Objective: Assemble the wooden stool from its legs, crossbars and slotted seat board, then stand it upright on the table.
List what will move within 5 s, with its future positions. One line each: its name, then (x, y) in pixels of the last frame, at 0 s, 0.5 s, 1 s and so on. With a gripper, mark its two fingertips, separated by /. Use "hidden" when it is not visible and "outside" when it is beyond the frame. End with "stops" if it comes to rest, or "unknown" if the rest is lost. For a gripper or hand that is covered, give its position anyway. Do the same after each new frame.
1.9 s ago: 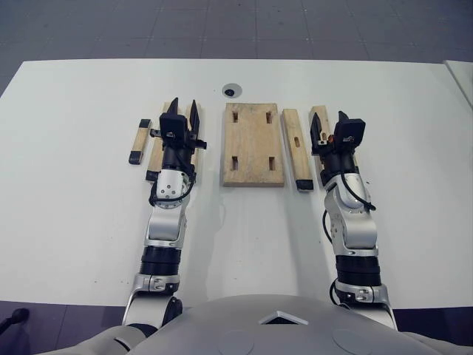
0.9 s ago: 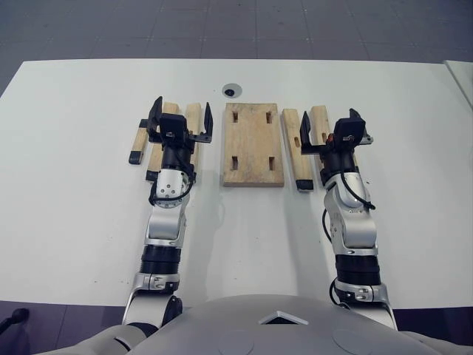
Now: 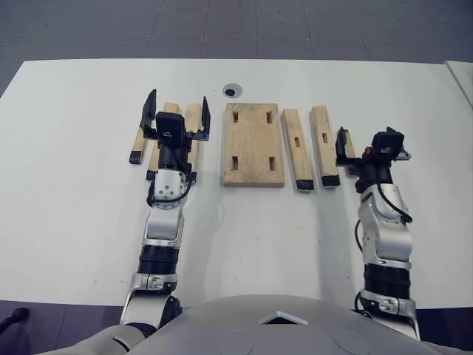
short wooden crossbar with black ends: (347, 152) (345, 152) (344, 152) (331, 117) (276, 99) (271, 106) (252, 133) (210, 118) (169, 102) (127, 87) (133, 97)
left gripper: (155, 89)/(205, 96) (155, 93)/(204, 99) (154, 97)/(202, 101) (204, 93)/(234, 89) (266, 92)/(276, 85) (265, 105)/(273, 103) (255, 103)/(260, 99) (207, 90)/(213, 87) (159, 78)/(167, 74) (112, 65)/(120, 62) (119, 77)/(127, 74)
right gripper: (341, 126)/(388, 126) (341, 145)/(372, 145) (341, 163)/(356, 164) (332, 136)/(346, 130) (286, 124)/(299, 110) (282, 130)/(295, 116) (266, 155)/(276, 140) (270, 159)/(286, 139) (274, 164)/(296, 139) (278, 169)/(305, 138) (277, 171)/(306, 140)

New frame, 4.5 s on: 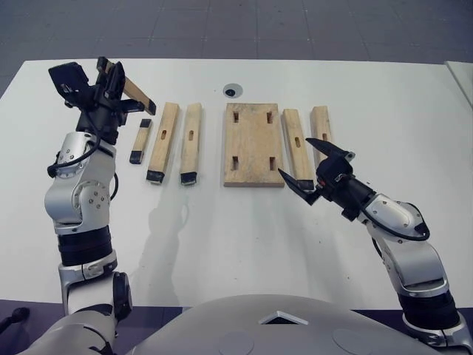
short wooden crossbar with black ends: (127, 87) (133, 97) (139, 107) (145, 118) (145, 116) (145, 114) (144, 114) (145, 113) (149, 109) (154, 104) (155, 106)
left gripper: (112, 65)/(120, 62) (119, 77)/(127, 74) (127, 89)/(135, 87) (135, 101)/(143, 99) (121, 67)/(137, 67) (105, 41)/(131, 42) (86, 29)/(126, 29) (77, 32)/(126, 32) (113, 98)/(145, 97) (148, 164)/(165, 163) (146, 163)/(167, 162)
right gripper: (278, 169)/(305, 138) (277, 171)/(306, 140) (276, 174)/(307, 141) (276, 176)/(307, 142) (276, 175)/(308, 141) (276, 175)/(308, 141) (274, 176)/(306, 144) stops

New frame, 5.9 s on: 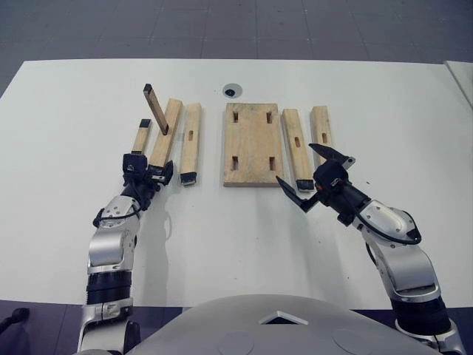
slotted wooden seat board: (253, 145) (253, 145) (253, 145) (253, 145) (253, 145) (253, 145) (253, 145) (253, 145) (250, 146) (247, 147) (231, 180)
short wooden crossbar with black ends: (156, 109) (161, 68) (166, 27) (197, 6) (269, 15) (271, 21) (275, 21) (316, 24) (314, 31) (313, 38) (292, 66)
slotted wooden leg with black tip: (165, 138) (178, 99) (190, 61) (228, 44) (302, 58) (312, 64) (315, 64) (358, 71) (358, 80) (359, 88) (338, 93)
left gripper: (143, 161)/(171, 161) (157, 129)/(181, 127) (171, 96)/(191, 94) (196, 85)/(215, 85) (238, 106)/(259, 115) (239, 115)/(259, 126) (241, 113)/(259, 126) (196, 93)/(217, 102) (201, 111)/(224, 133) (205, 129)/(230, 164) (199, 149)/(206, 185)
right gripper: (276, 176)/(309, 144) (283, 153)/(308, 131) (290, 131)/(308, 119) (291, 103)/(297, 105) (282, 67)/(272, 89) (271, 72)/(262, 81) (273, 75)/(268, 81) (314, 81)/(307, 86) (313, 91)/(310, 95) (311, 101)/(313, 104) (294, 114)/(302, 108)

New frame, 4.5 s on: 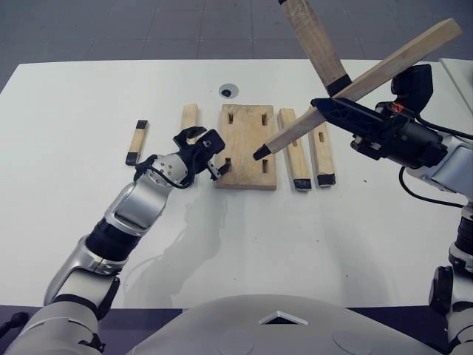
slotted wooden seat board: (247, 147) (231, 180) (230, 185) (232, 185) (233, 185) (233, 184) (236, 180) (239, 179) (240, 179) (240, 179) (240, 172)
short wooden crossbar with black ends: (313, 38) (292, 66) (273, 92) (269, 104) (266, 112) (255, 118) (257, 112) (262, 109) (263, 110) (264, 110) (261, 102)
slotted wooden leg with black tip: (359, 88) (338, 93) (314, 109) (307, 118) (302, 124) (292, 125) (295, 119) (299, 117) (300, 118) (301, 118) (299, 108)
left gripper: (205, 129)/(230, 164) (199, 149)/(206, 185) (197, 147)/(203, 184) (197, 146)/(204, 182) (197, 146)/(205, 182) (198, 149)/(207, 183) (199, 146)/(210, 180) (202, 143)/(213, 178) (200, 143)/(212, 177) (201, 142)/(213, 177) (198, 138)/(216, 171)
right gripper: (311, 101)/(313, 104) (294, 114)/(302, 108) (279, 130)/(288, 121) (276, 139)/(285, 129) (274, 145)/(282, 134) (265, 147)/(274, 135) (273, 143)/(282, 130) (300, 151)/(315, 133) (346, 3)/(352, 0) (290, 0)/(302, 0) (292, 43)/(307, 43)

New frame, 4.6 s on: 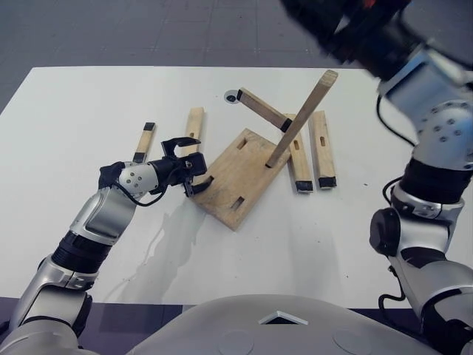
slotted wooden seat board: (240, 179) (240, 171) (241, 163) (241, 155) (251, 154) (269, 153) (275, 152) stops
short wooden crossbar with black ends: (264, 110) (261, 100) (257, 90) (254, 81) (256, 80) (262, 79) stops
slotted wooden leg with black tip: (302, 118) (299, 106) (296, 94) (293, 81) (294, 76) (297, 68) (296, 64) stops
slotted wooden leg with black tip: (322, 149) (325, 148) (327, 146) (330, 144) (364, 53) (345, 1) (296, 22) (237, 62) (228, 87) (214, 92) (187, 96)
slotted wooden leg with black tip: (297, 152) (297, 152) (298, 151) (298, 150) (299, 150) (306, 148) (313, 146) stops
left gripper: (201, 142)/(214, 177) (197, 137)/(216, 169) (193, 133)/(219, 162) (189, 128)/(222, 155) (191, 137)/(217, 168) (220, 144)/(244, 176) (235, 122)/(258, 145) (257, 99)/(276, 108) (251, 96)/(270, 97) (230, 91)/(242, 91) (205, 98)/(219, 105)
right gripper: (279, 0)/(292, 0) (295, 53)/(310, 53) (310, 107)/(328, 107) (325, 160)/(347, 160) (352, 80)/(379, 82) (336, 35)/(363, 35) (311, 71)/(330, 63) (284, 131)/(297, 113) (276, 147)/(285, 128) (283, 154)/(282, 135) (298, 158)/(322, 132)

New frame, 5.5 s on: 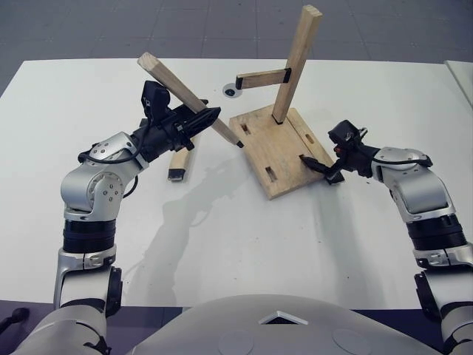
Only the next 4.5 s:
slotted wooden seat board: (276, 152) (282, 171) (285, 173) (282, 175) (280, 175) (281, 175) (281, 174) (282, 173) (279, 173) (276, 172)
short wooden crossbar with black ends: (263, 78) (265, 102) (268, 104) (265, 105) (264, 105) (266, 110) (268, 109) (268, 108) (265, 108) (261, 108)
slotted wooden leg with black tip: (296, 64) (298, 83) (303, 86) (300, 87) (299, 87) (303, 89) (307, 88) (306, 87) (302, 86) (298, 84)
slotted wooden leg with black tip: (190, 99) (203, 110) (216, 111) (223, 109) (225, 110) (232, 110) (235, 107) (234, 107) (230, 108) (225, 109)
left gripper: (208, 101)/(221, 109) (222, 112)/(233, 123) (232, 112)/(242, 124) (237, 113)/(246, 125) (238, 113)/(248, 127) (244, 115)/(254, 129) (247, 112)/(256, 126) (244, 113)/(254, 127) (240, 115)/(249, 129) (236, 115)/(245, 129)
right gripper: (300, 157)/(328, 132) (309, 178)/(322, 141) (310, 183)/(321, 145) (309, 176)/(324, 136) (279, 101)/(307, 49) (258, 90)/(274, 40) (247, 92)/(260, 39) (253, 68)/(264, 30) (272, 60)/(304, 37) (292, 58)/(353, 47)

